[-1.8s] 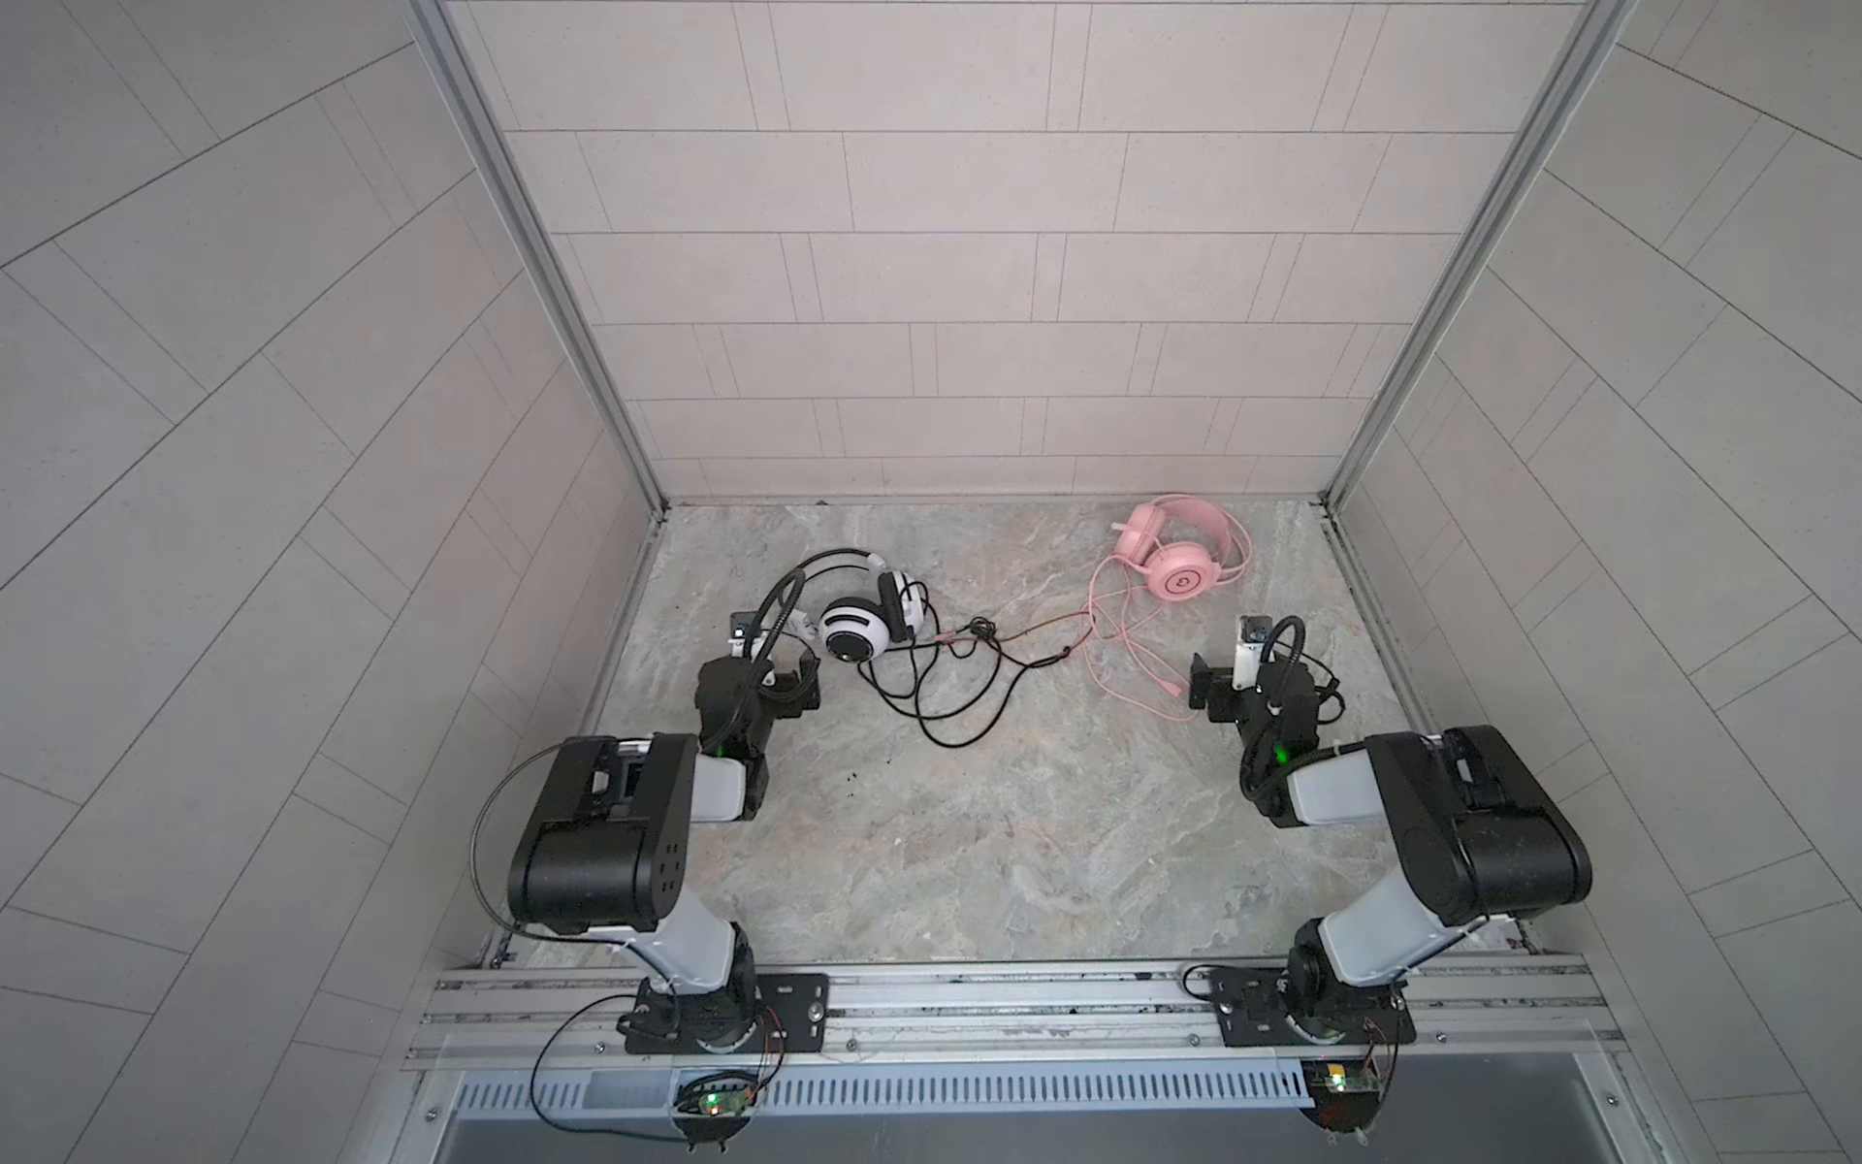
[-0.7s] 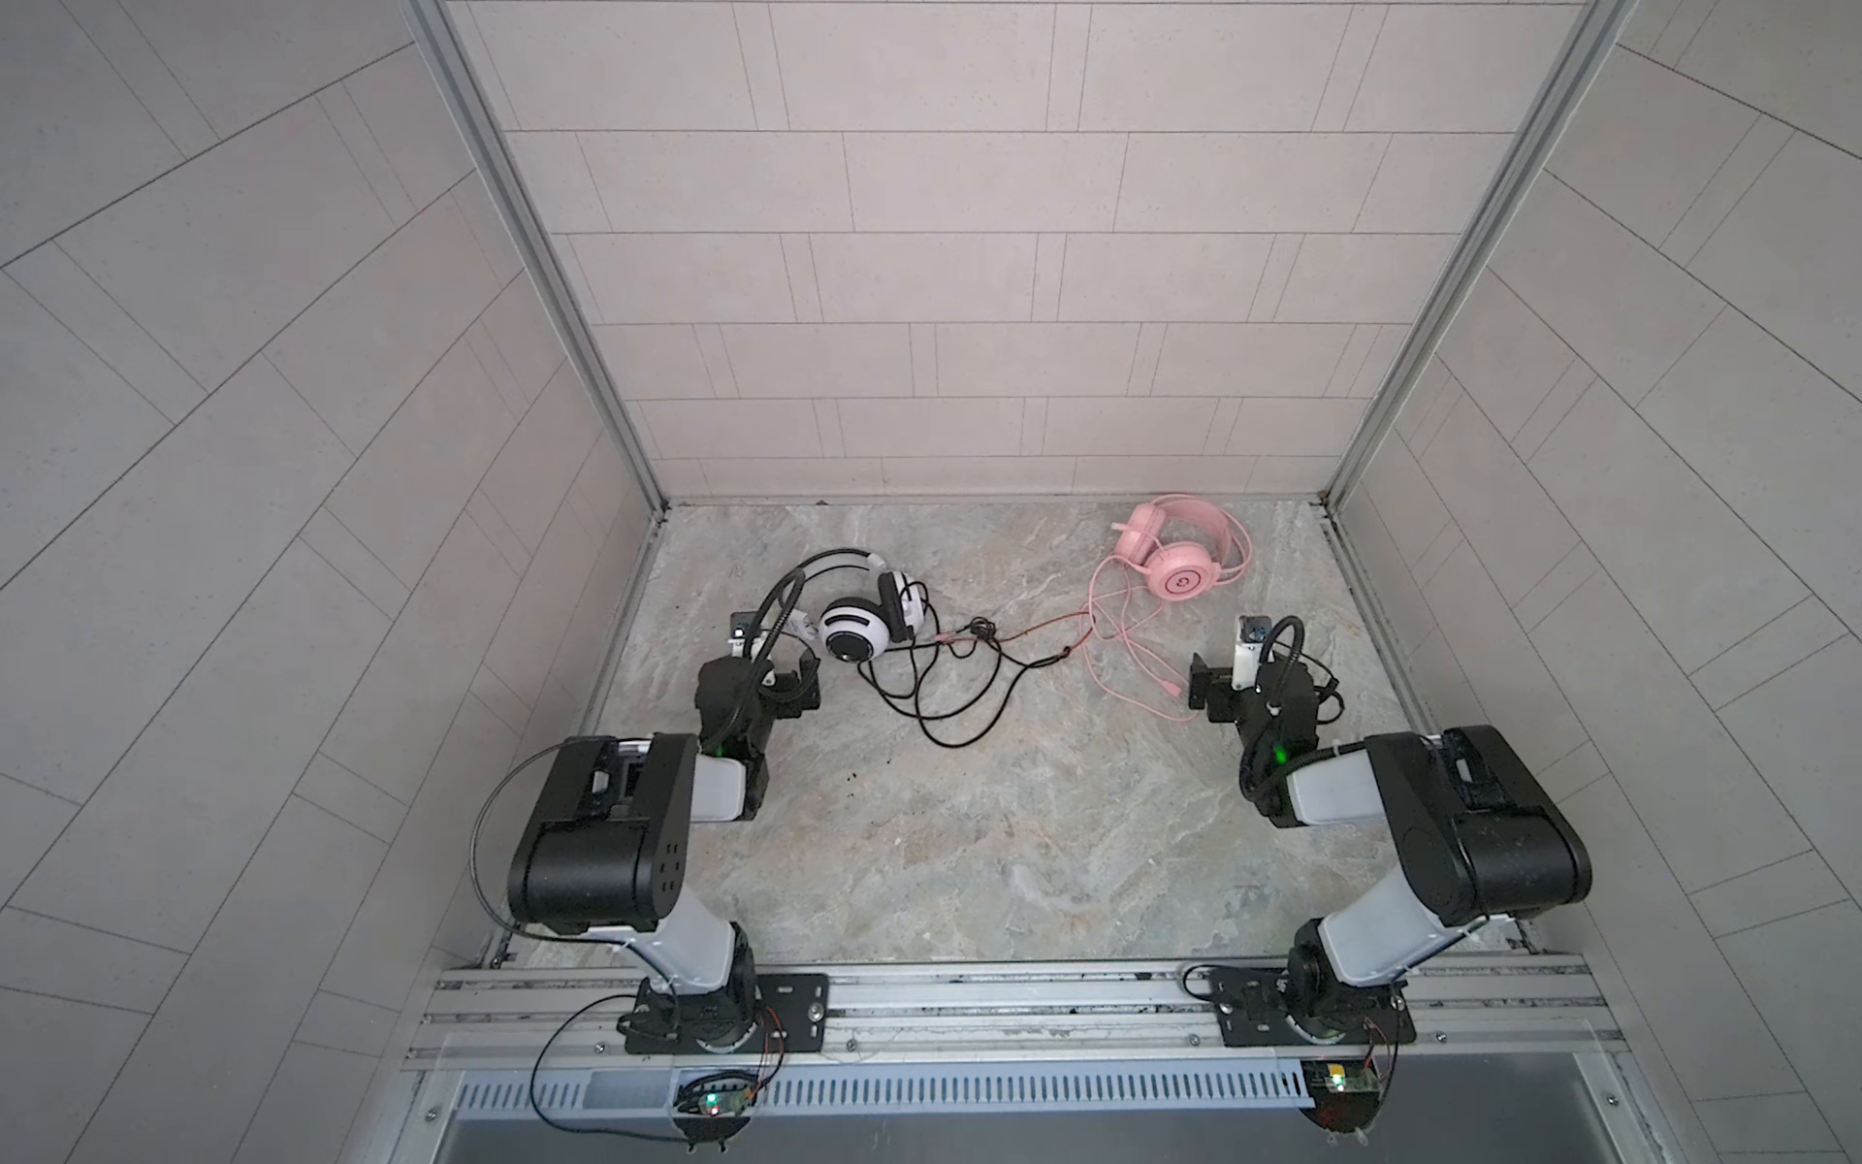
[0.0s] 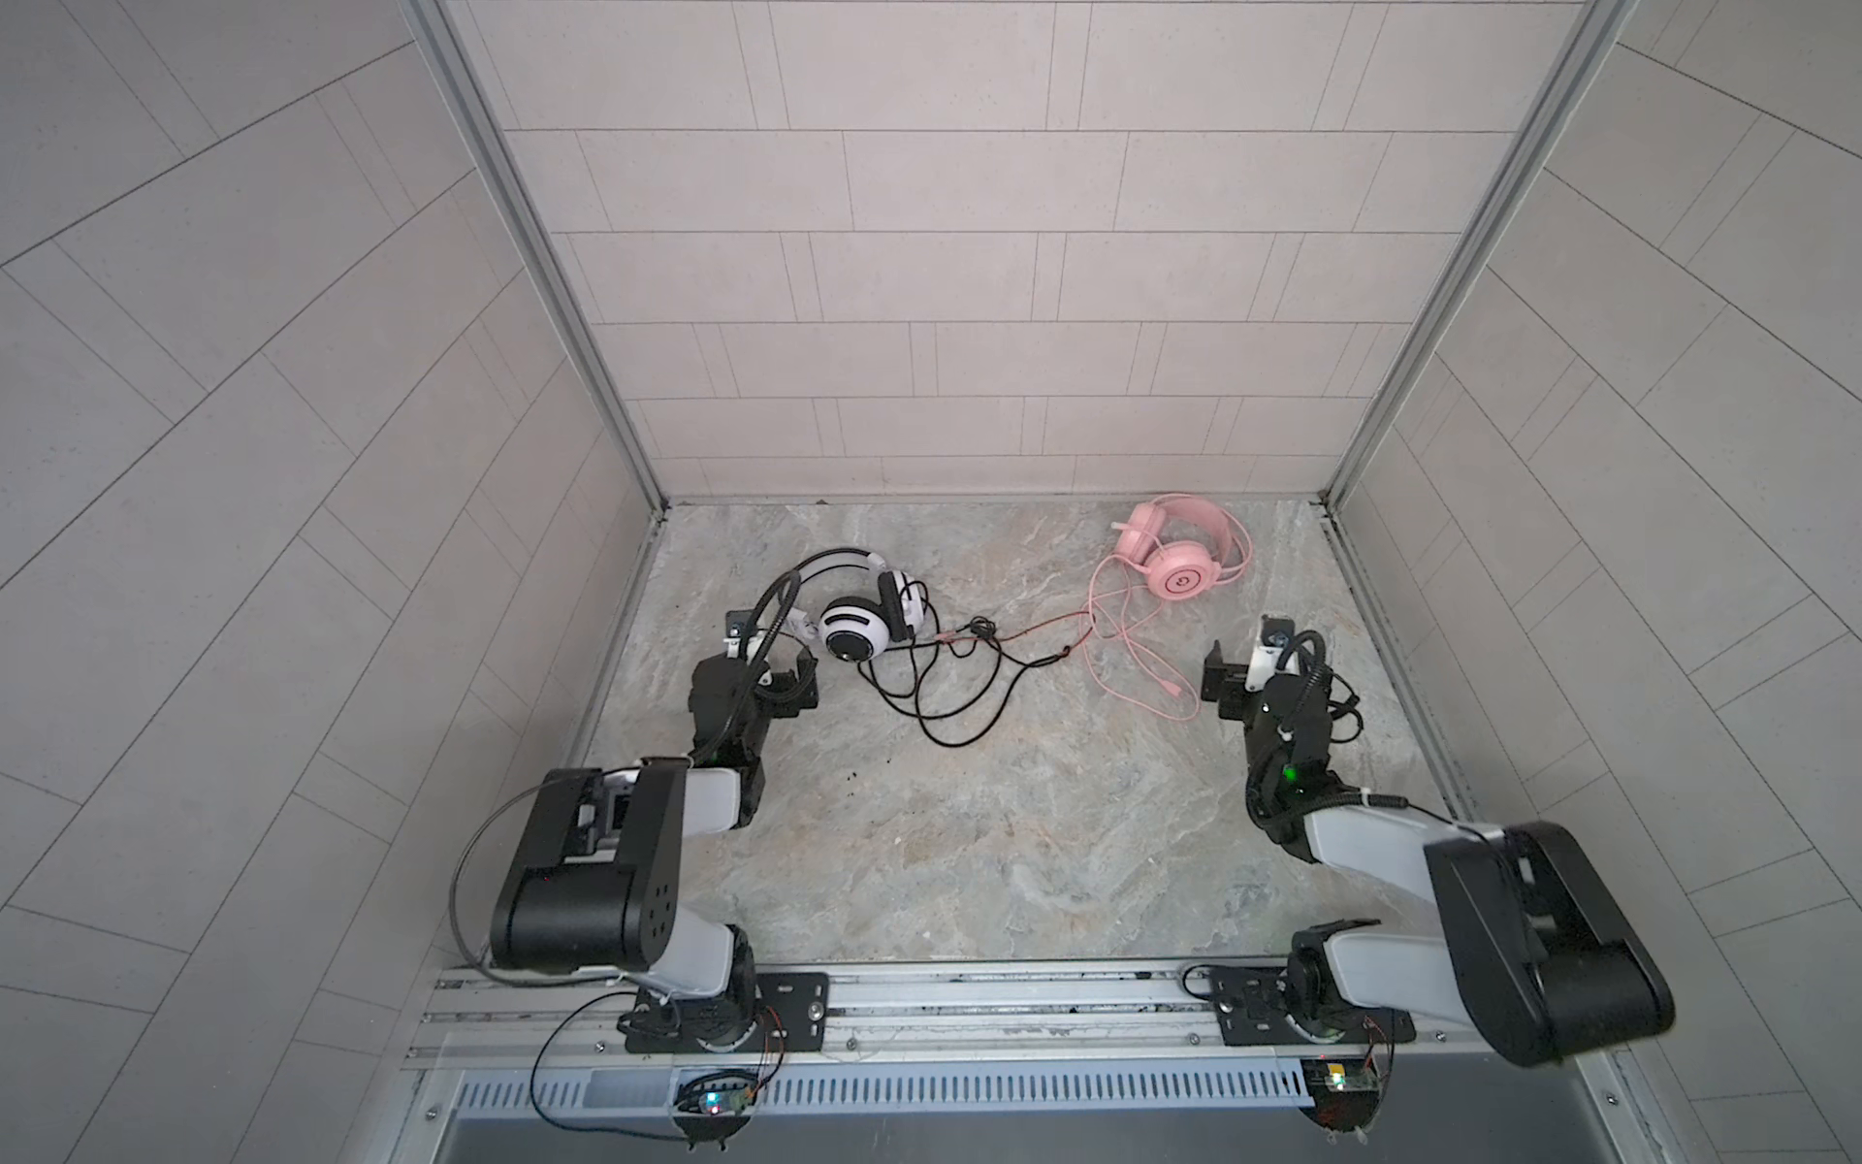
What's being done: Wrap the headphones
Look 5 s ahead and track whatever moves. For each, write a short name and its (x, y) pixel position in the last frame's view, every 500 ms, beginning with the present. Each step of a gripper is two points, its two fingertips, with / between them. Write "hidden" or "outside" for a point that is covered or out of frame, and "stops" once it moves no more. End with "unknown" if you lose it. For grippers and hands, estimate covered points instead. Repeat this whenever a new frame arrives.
pink headphones with cable: (1175, 556) (1175, 556) (1175, 556) (1180, 562) (1184, 567) (1184, 567) (1184, 567) (1180, 569) (1160, 604) (1127, 662) (1094, 720)
left gripper: (803, 649)/(809, 661) (768, 626)/(783, 625) (799, 651)/(826, 654) (820, 666)/(846, 667) (835, 674)/(859, 673) (835, 672)/(859, 669) (837, 670)/(862, 669) (840, 669)/(866, 669) (875, 668)/(898, 670) (939, 666)/(956, 672) (1003, 664)/(1014, 674)
right gripper: (1207, 655)/(1216, 643) (1236, 618)/(1247, 599) (1213, 566)/(1230, 540) (1213, 556)/(1218, 529) (1220, 551)/(1214, 524) (1230, 553)/(1223, 527) (1230, 569)/(1221, 545) (1228, 578)/(1223, 563) (1206, 597)/(1205, 585) (1161, 630)/(1162, 619) (1115, 664)/(1120, 652)

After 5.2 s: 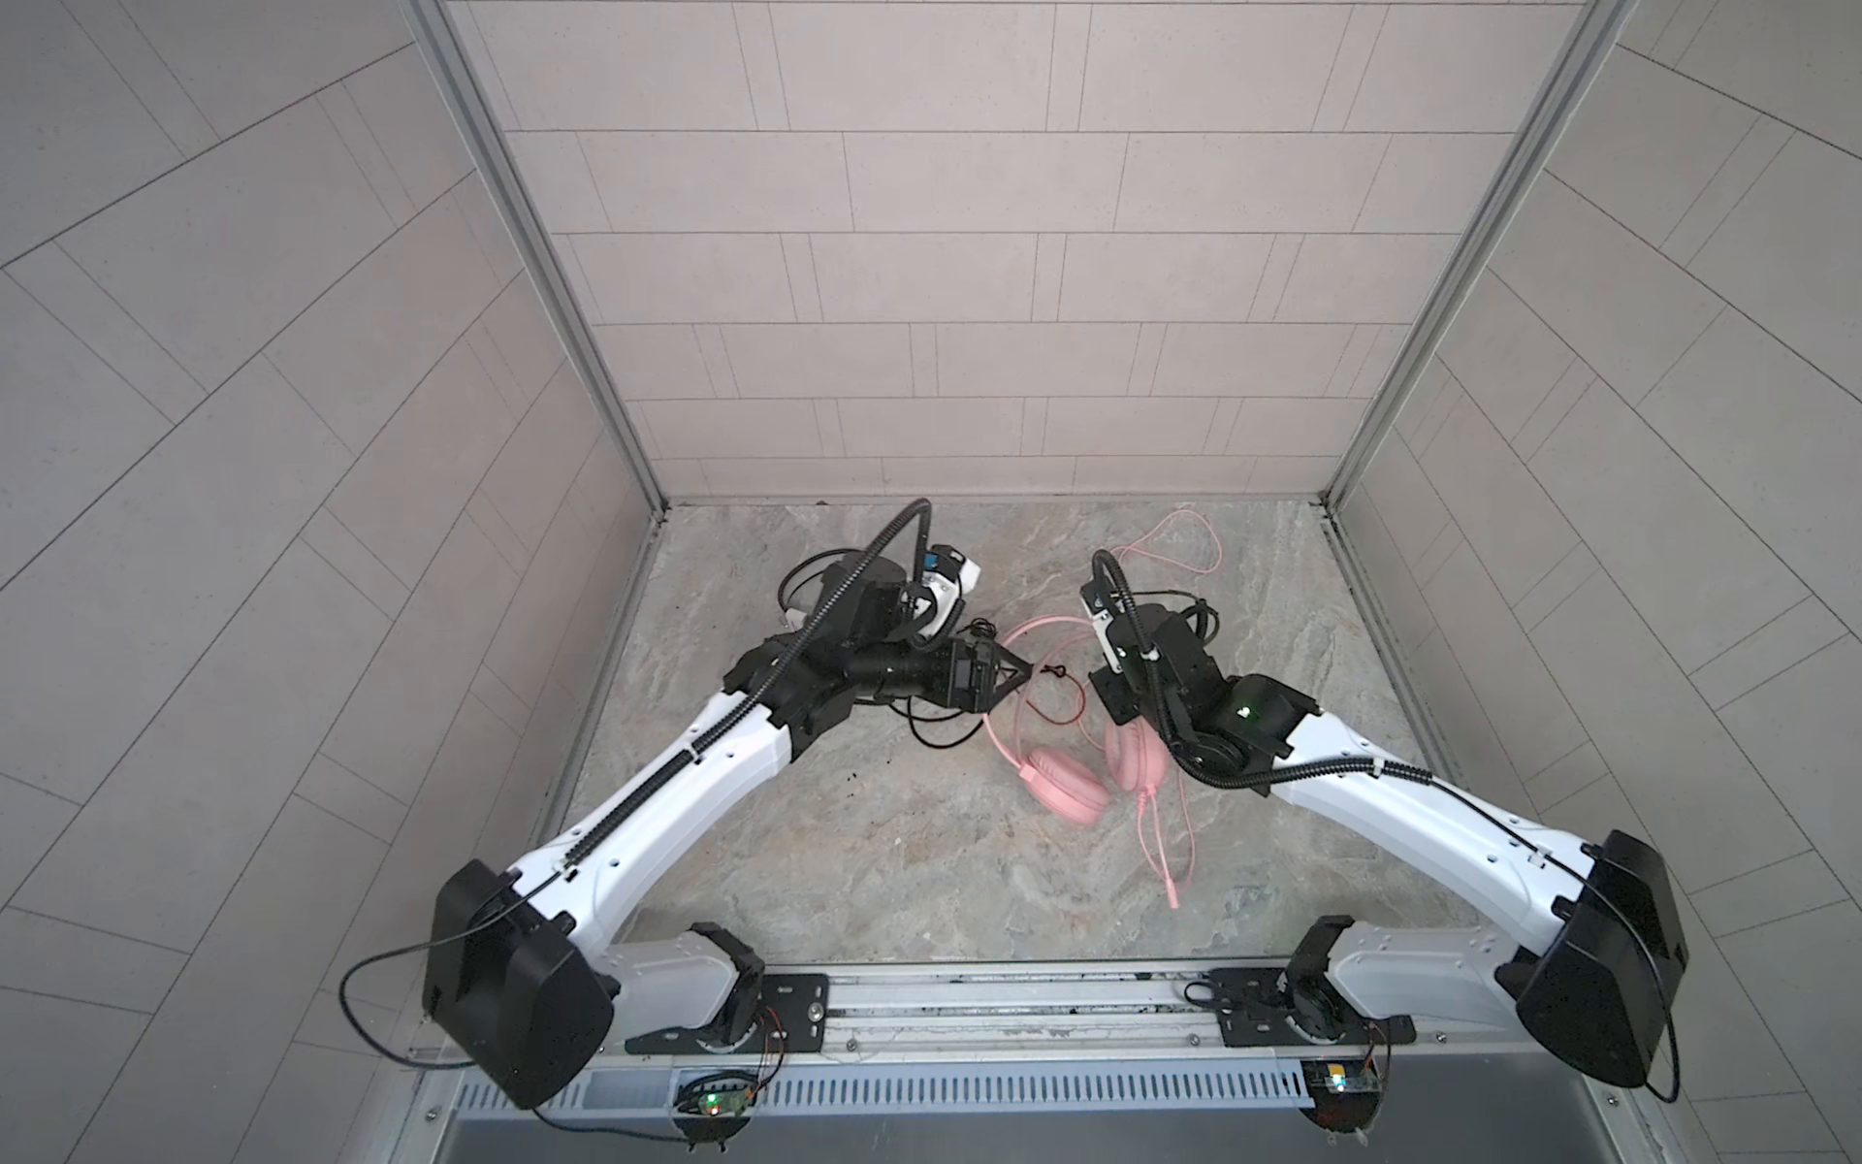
pink headphones with cable: (1082, 739) (1049, 730) (1012, 730) (1027, 745) (1026, 754) (1013, 760) (1000, 764) (970, 764) (921, 716) (879, 621) (845, 547)
left gripper: (1024, 663)/(1033, 675) (997, 675)/(1011, 706) (972, 675)/(995, 693) (963, 667)/(987, 684) (960, 667)/(992, 683) (956, 673)/(992, 690) (950, 680)/(982, 699) (916, 684)/(933, 700) (852, 658)/(863, 670) (795, 577)/(802, 590) (758, 503)/(764, 518)
right gripper: (1100, 675)/(1106, 663) (1070, 680)/(1076, 668) (1036, 675)/(1042, 663) (1040, 683)/(1046, 672) (1028, 690)/(1033, 679) (1013, 696)/(1019, 685) (1005, 703)/(1011, 691) (1009, 701)/(1013, 682) (1061, 689)/(1057, 665) (1104, 691)/(1098, 669) (1098, 699)/(1093, 679)

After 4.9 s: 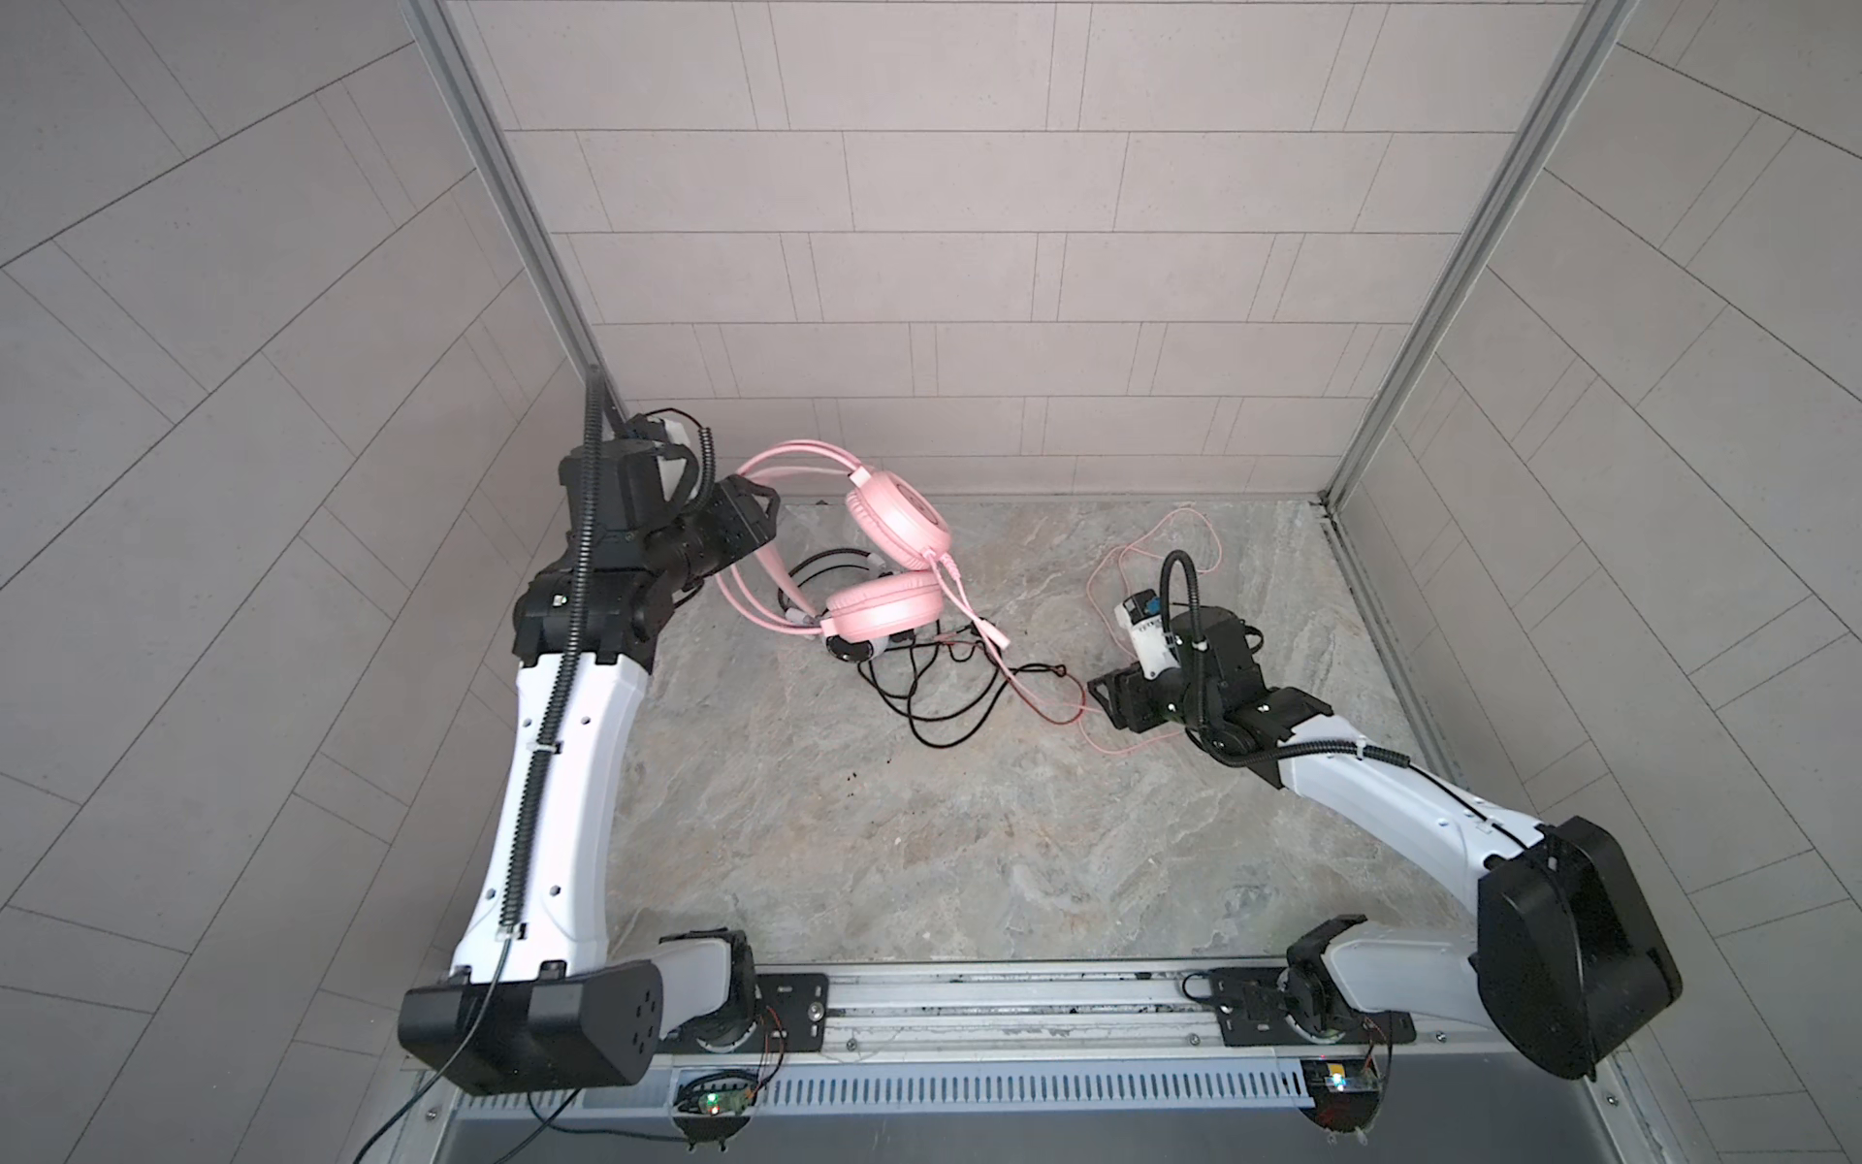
pink headphones with cable: (855, 550) (818, 538) (822, 536) (826, 533) (817, 503) (786, 469) (866, 537) (918, 592) (972, 664) (1013, 719) (1025, 725)
left gripper: (768, 503)/(774, 518) (730, 503)/(736, 518) (736, 501)/(742, 514) (749, 496)/(753, 508) (742, 469)/(745, 481) (707, 445)/(710, 457) (786, 512)/(790, 523) (836, 566)/(842, 577) (912, 592)/(918, 606) (978, 619)/(982, 633) (999, 617)/(1002, 630)
right gripper: (1097, 701)/(1091, 681) (1100, 693)/(1097, 675) (1090, 704)/(1087, 689) (1065, 703)/(1066, 687) (1024, 695)/(1030, 678) (1021, 690)/(1024, 681) (1054, 711)/(1059, 702) (1107, 705)/(1113, 696) (1098, 638)/(1103, 630) (1119, 577)/(1125, 568) (1107, 610)/(1113, 601)

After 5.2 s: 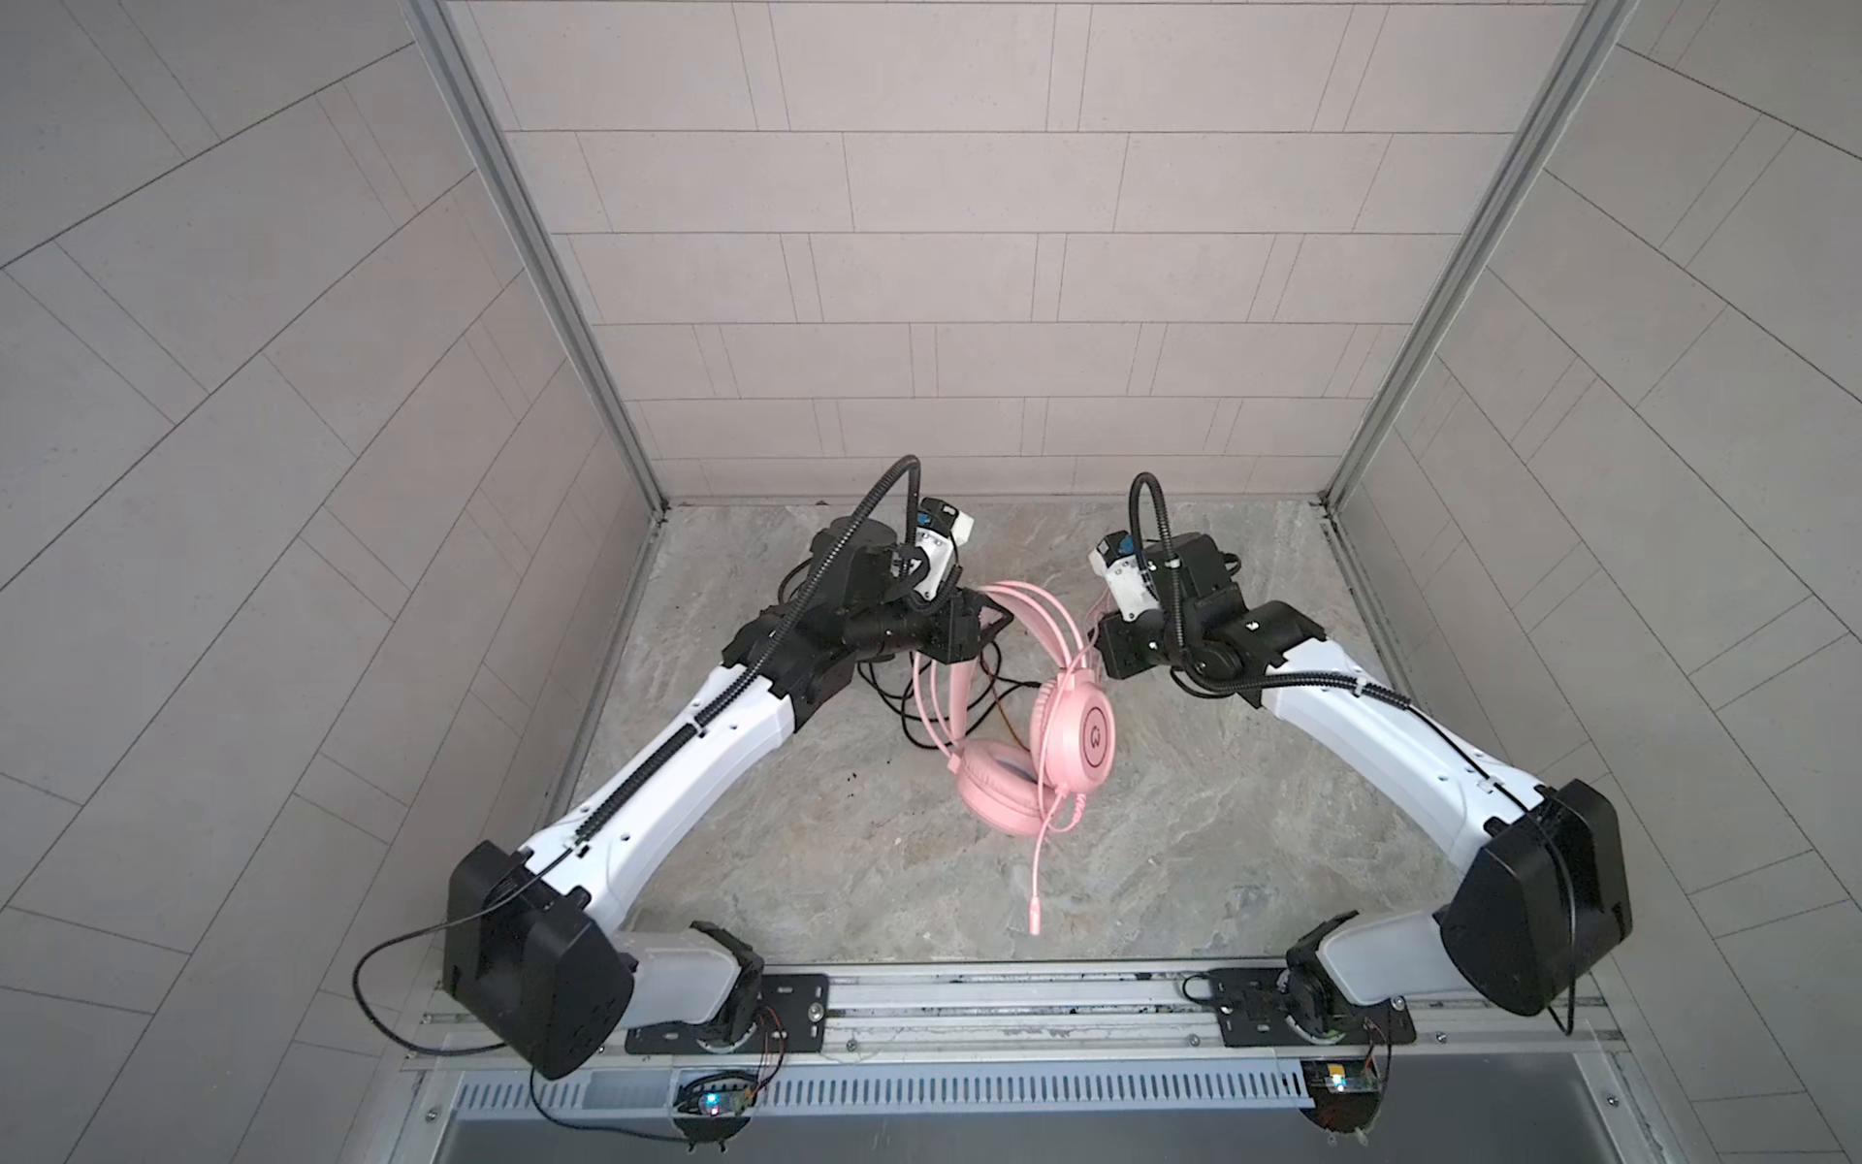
pink headphones with cable: (1027, 722) (1034, 697) (1027, 658) (986, 570) (957, 498) (943, 530) (993, 604) (1043, 666) (1032, 695) (1010, 715) (1001, 692)
left gripper: (1004, 611)/(1007, 623) (1006, 589)/(1009, 601) (986, 567)/(989, 579) (902, 524)/(908, 535) (855, 463)/(867, 471) (858, 495)/(872, 503) (952, 541)/(965, 551) (1010, 587)/(1021, 599) (1010, 629)/(1021, 643) (993, 643)/(1000, 658) (967, 612)/(971, 625)
right gripper: (1091, 640)/(1097, 631) (1069, 645)/(1075, 636) (1007, 669)/(1012, 661) (978, 698)/(983, 690) (963, 695)/(966, 687) (980, 735)/(986, 726) (1051, 680)/(1057, 671) (1115, 615)/(1121, 606) (1139, 587)/(1144, 579) (1149, 576)/(1154, 567) (1104, 584)/(1110, 576)

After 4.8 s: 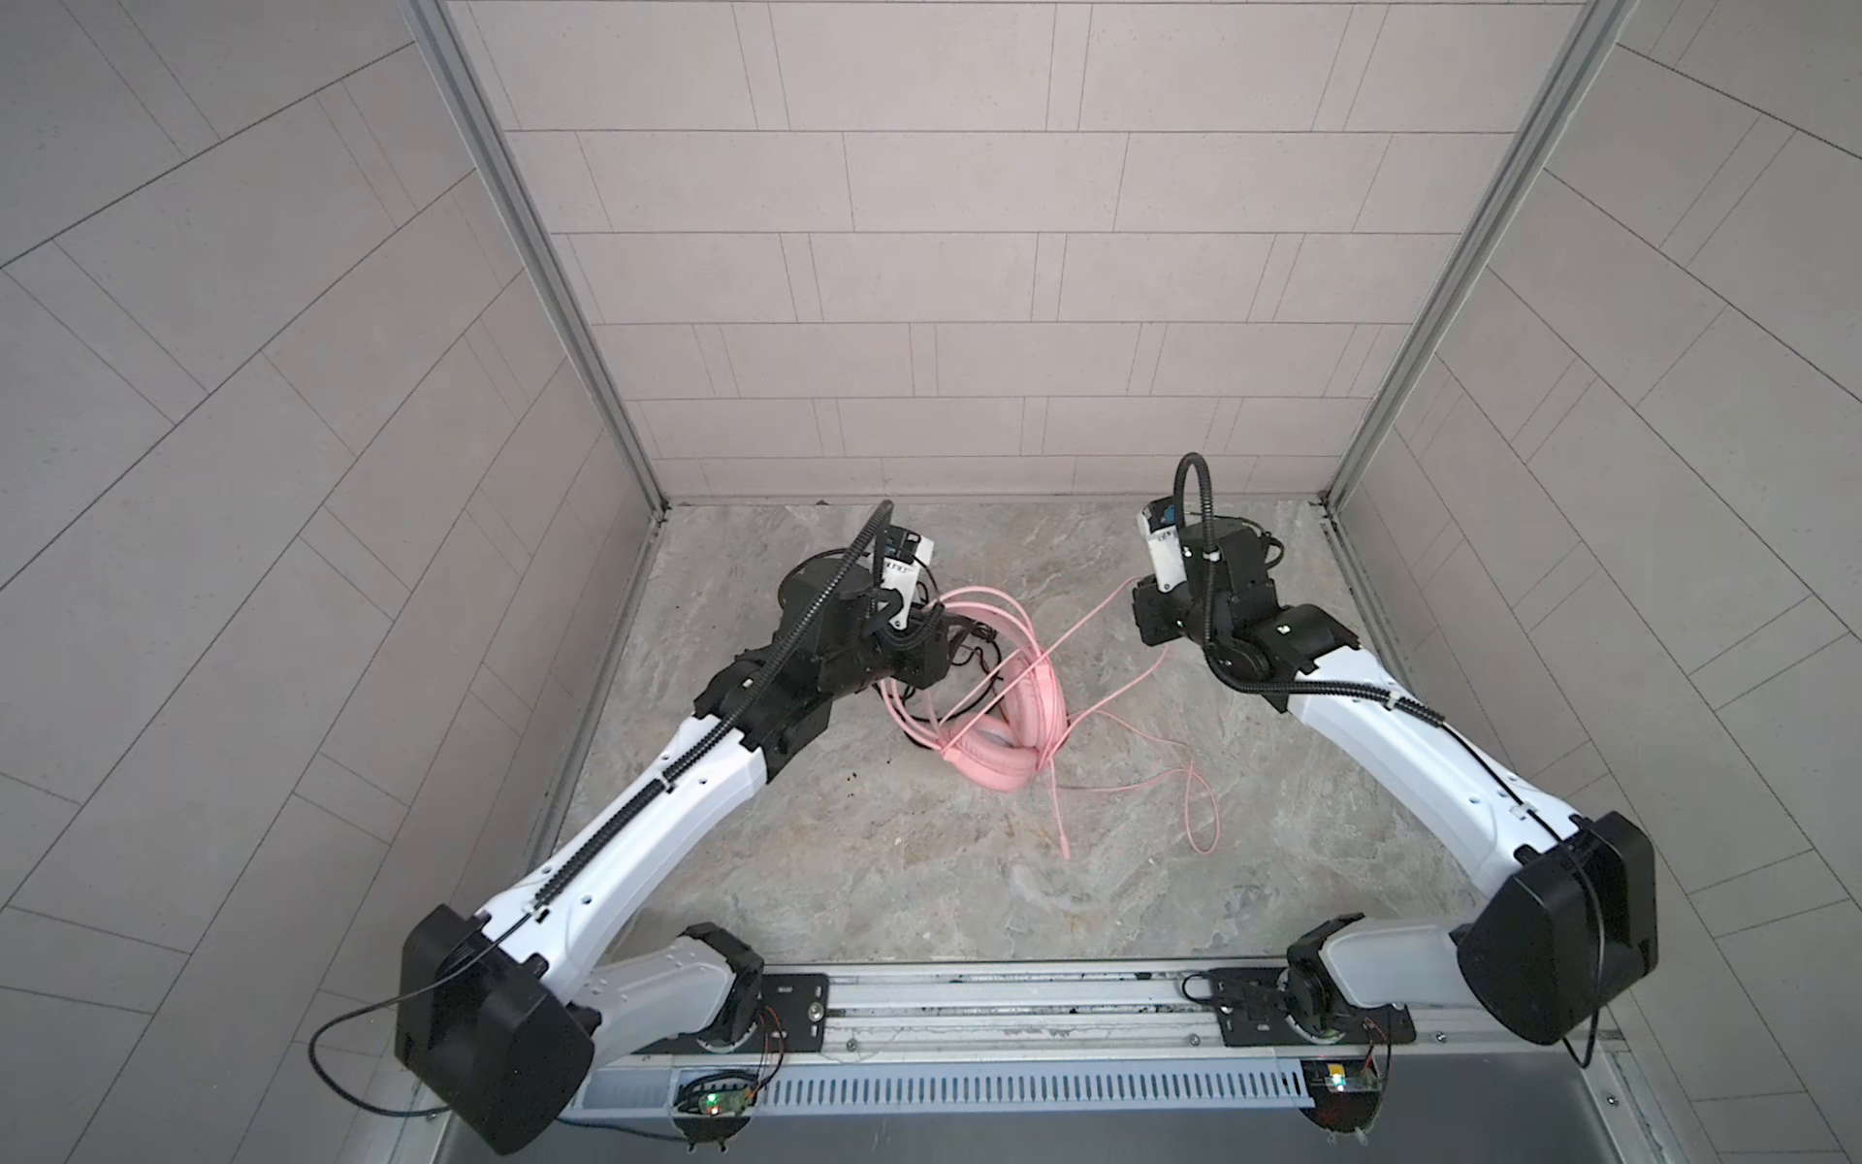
pink headphones with cable: (992, 701) (1015, 678) (1002, 640) (988, 601) (975, 562) (977, 539) (978, 523) (978, 515) (979, 553) (980, 591) (999, 640)
left gripper: (963, 626)/(969, 640) (972, 591)/(975, 602) (947, 554)/(950, 565) (923, 523)/(926, 534) (899, 492)/(902, 503) (894, 469)/(897, 480) (887, 453)/(893, 465) (888, 448)/(894, 460) (904, 488)/(910, 501) (919, 529)/(925, 543) (952, 577)/(957, 591)
right gripper: (1135, 594)/(1140, 585) (1059, 570)/(1065, 562) (1054, 608)/(1059, 598) (1045, 634)/(1049, 624) (1036, 661)/(1039, 649) (1015, 673)/(1018, 662) (966, 669)/(972, 658) (965, 672)/(971, 664) (1003, 676)/(1008, 667) (1040, 679)/(1045, 670) (1082, 661)/(1088, 652)

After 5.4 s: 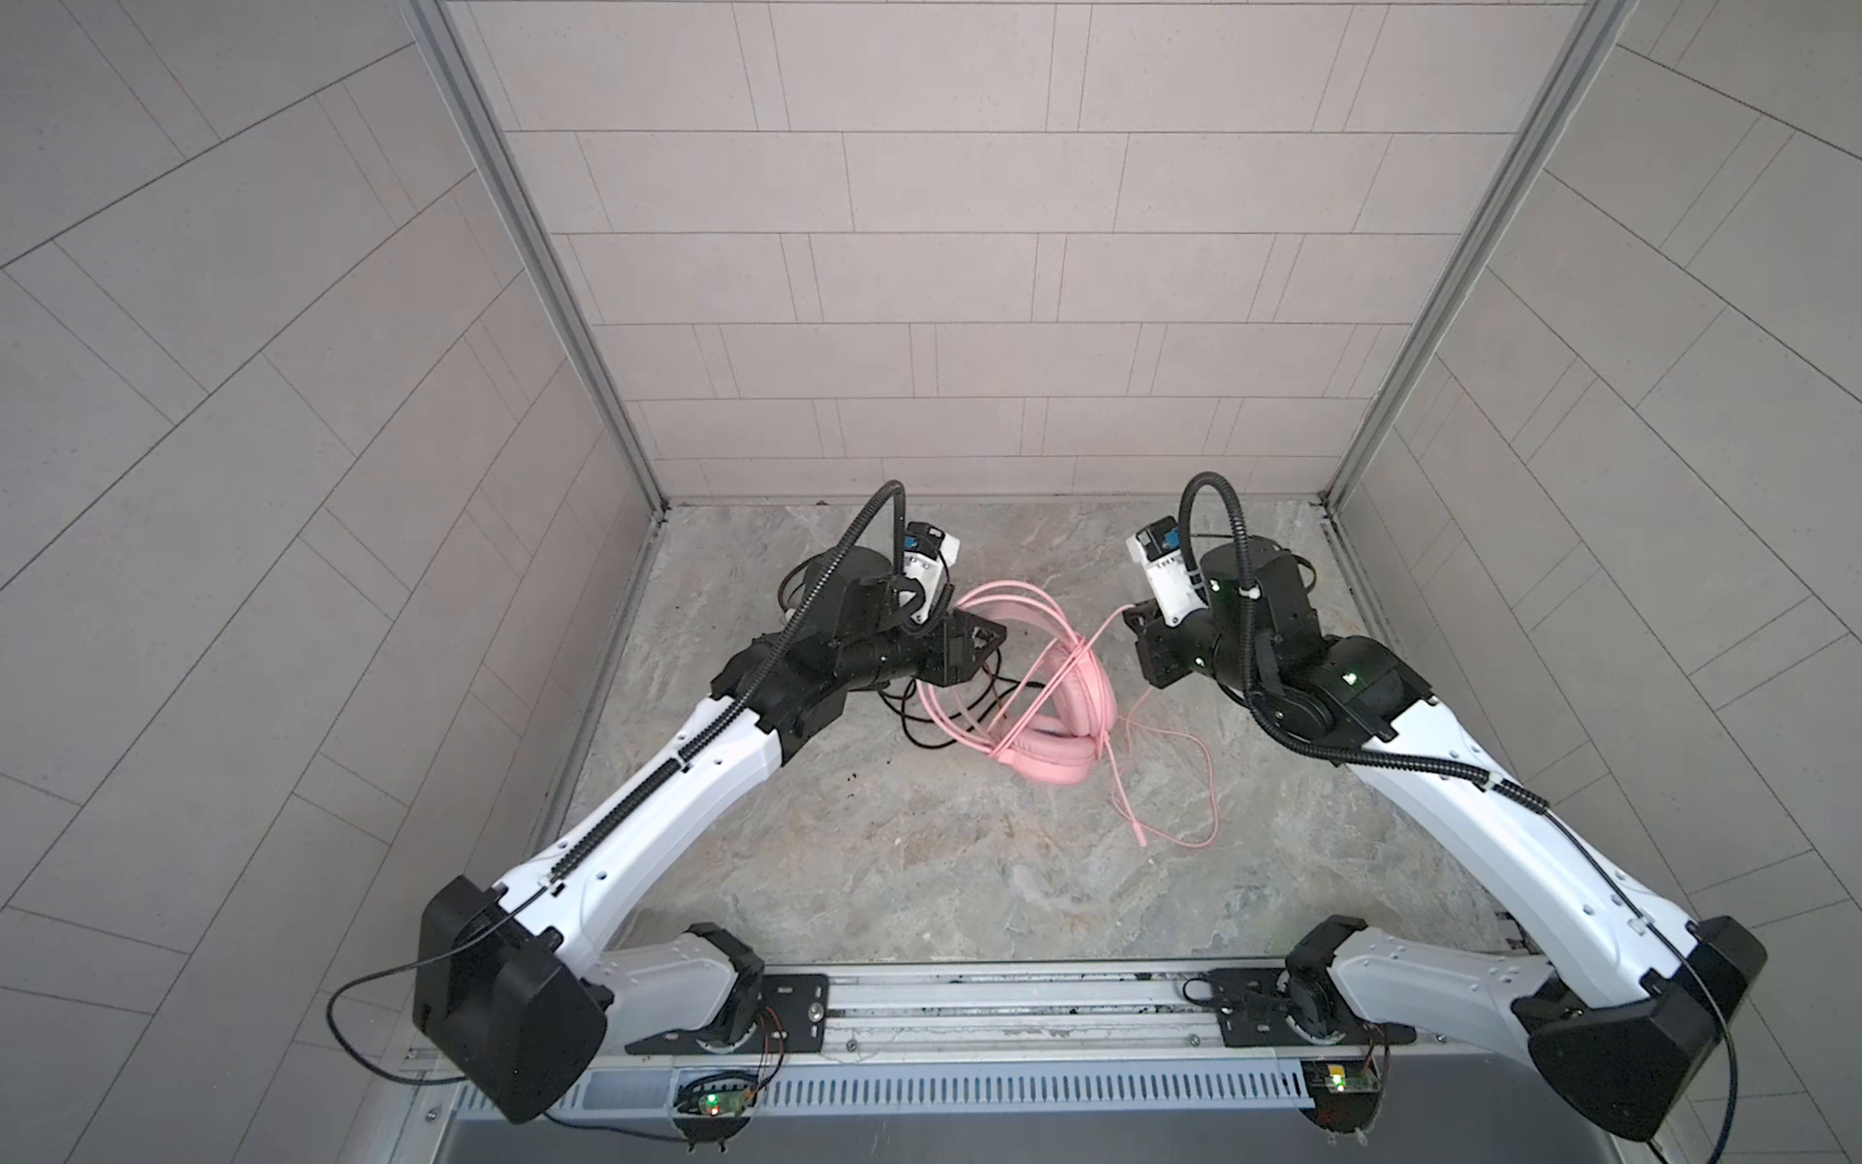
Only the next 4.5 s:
pink headphones with cable: (1036, 693) (1040, 695) (1044, 698) (1014, 709) (976, 722) stops
left gripper: (1001, 626)/(1004, 637) (999, 615)/(1002, 627) (998, 604)/(1001, 616) (970, 604)/(975, 620) (935, 605)/(943, 627) (861, 646)/(876, 687) (832, 678)/(873, 707) (878, 673)/(913, 694) (908, 676)/(939, 708) (928, 693)/(963, 746)
right gripper: (1123, 620)/(1129, 611) (1110, 624)/(1116, 615) (1097, 628)/(1102, 619) (1075, 641)/(1081, 631) (1052, 657)/(1058, 646) (1042, 666)/(1047, 655) (986, 658)/(995, 640) (986, 669)/(997, 653) stops

